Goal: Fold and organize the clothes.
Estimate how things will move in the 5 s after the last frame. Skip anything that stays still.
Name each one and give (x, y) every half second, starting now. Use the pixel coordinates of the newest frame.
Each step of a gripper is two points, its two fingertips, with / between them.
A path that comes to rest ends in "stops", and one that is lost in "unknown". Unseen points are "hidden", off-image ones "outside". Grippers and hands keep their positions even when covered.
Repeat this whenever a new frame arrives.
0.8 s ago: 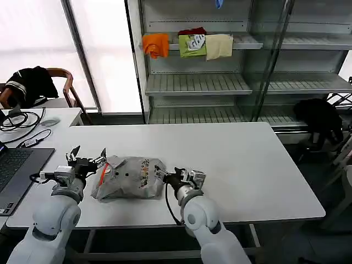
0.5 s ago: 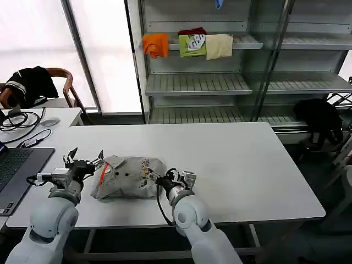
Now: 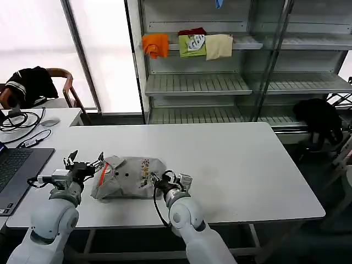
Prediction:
folded gray polo shirt: (129, 178) (129, 178) (148, 176) (168, 173) (190, 170) stops
robot's left gripper: (80, 150)/(102, 151) (83, 152)/(104, 153) (84, 153)/(106, 153) (91, 154)/(112, 155) (93, 155)/(114, 156) (95, 157)/(116, 158) (97, 160)/(117, 161) (98, 163)/(118, 163) (98, 165)/(118, 165) (100, 166)/(120, 167) (103, 168)/(123, 169)
robot's right gripper: (155, 172)/(158, 173) (156, 174)/(156, 174) (166, 168)/(166, 168) (196, 167)/(196, 167) (209, 164)/(226, 164) (212, 153)/(230, 150) (185, 144)/(203, 139) (168, 151)/(186, 148) (169, 160)/(186, 157) (169, 156)/(187, 154) (186, 152)/(204, 151)

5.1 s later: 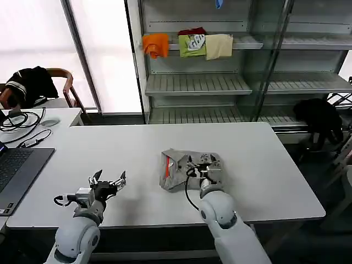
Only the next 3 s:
robot's left gripper: (104, 169)/(124, 170) (106, 172)/(126, 172) (106, 173)/(126, 173) (106, 173)/(126, 174) (105, 169)/(125, 169) (107, 166)/(128, 165) (104, 163)/(126, 162)
robot's right gripper: (190, 153)/(208, 152) (199, 158)/(217, 158) (200, 160)/(217, 161) (201, 162)/(218, 163) (216, 144)/(236, 144) (240, 144)/(262, 143) (248, 147)/(270, 147)

